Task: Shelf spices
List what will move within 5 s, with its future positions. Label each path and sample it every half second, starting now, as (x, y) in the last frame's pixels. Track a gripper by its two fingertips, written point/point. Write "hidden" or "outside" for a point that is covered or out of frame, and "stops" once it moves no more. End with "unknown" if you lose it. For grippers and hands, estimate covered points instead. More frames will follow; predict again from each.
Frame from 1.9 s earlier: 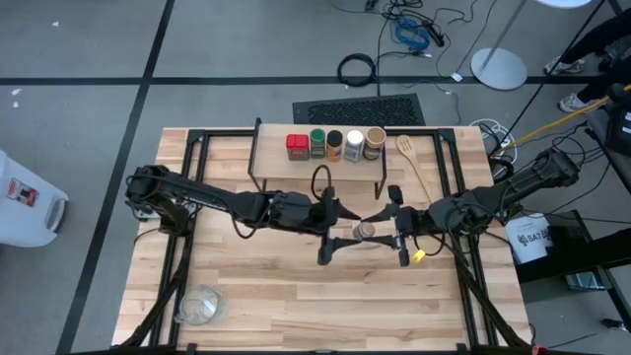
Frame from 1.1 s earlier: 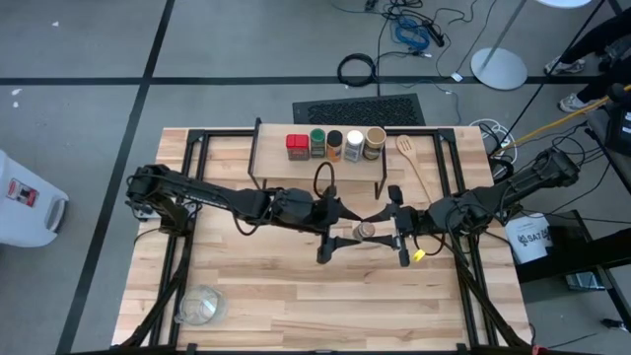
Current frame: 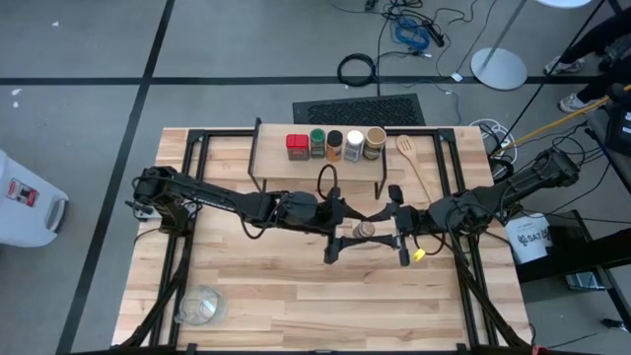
small glass spice jar: (364, 231) (364, 230) (365, 229) (359, 222) (354, 215) (325, 182) (292, 156) (279, 151) stops
robot's left gripper: (366, 218)/(366, 240) (367, 216)/(367, 238) (368, 219)/(368, 234) (369, 217)/(369, 232) (367, 216)/(367, 231) (327, 172)/(332, 187) (288, 144)/(295, 156) (279, 144)/(286, 155) stops
robot's right gripper: (363, 237)/(362, 224) (363, 236)/(362, 223) (363, 237)/(362, 222) (364, 239)/(363, 216) (380, 228)/(381, 204) stops

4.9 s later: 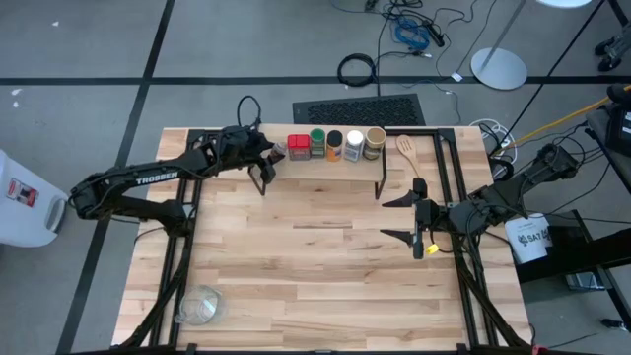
robot's left gripper: (278, 146)/(284, 155) (277, 143)/(283, 152) (276, 146)/(281, 155) (275, 144)/(282, 156) (272, 139)/(280, 151) (258, 146)/(265, 159) (264, 153)/(268, 160) (270, 152)/(273, 158) (267, 147)/(270, 153) stops

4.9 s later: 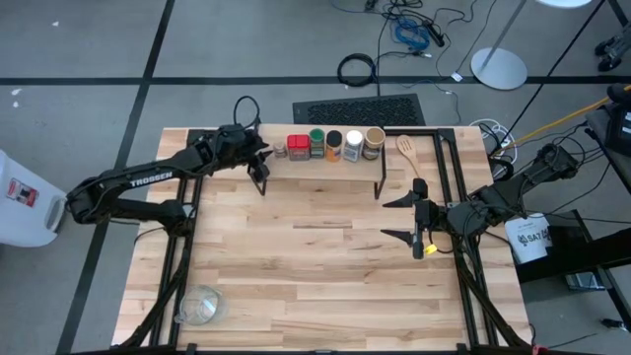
robot's left gripper: (269, 145)/(273, 151) (261, 151)/(264, 157) (259, 169)/(259, 170) (258, 191)/(258, 191) (266, 209)/(266, 209) (264, 209)/(264, 209) (260, 214)/(260, 214) (254, 212)/(254, 212) (253, 214)/(253, 214) stops
robot's right gripper: (382, 230)/(383, 207) (382, 228)/(383, 208) (381, 217)/(382, 211) (390, 214)/(390, 214) (385, 233)/(385, 233) (386, 235)/(386, 235) (386, 235)/(386, 235) (386, 236)/(386, 236) (386, 236)/(386, 236) (391, 236)/(391, 236) (400, 229)/(400, 229)

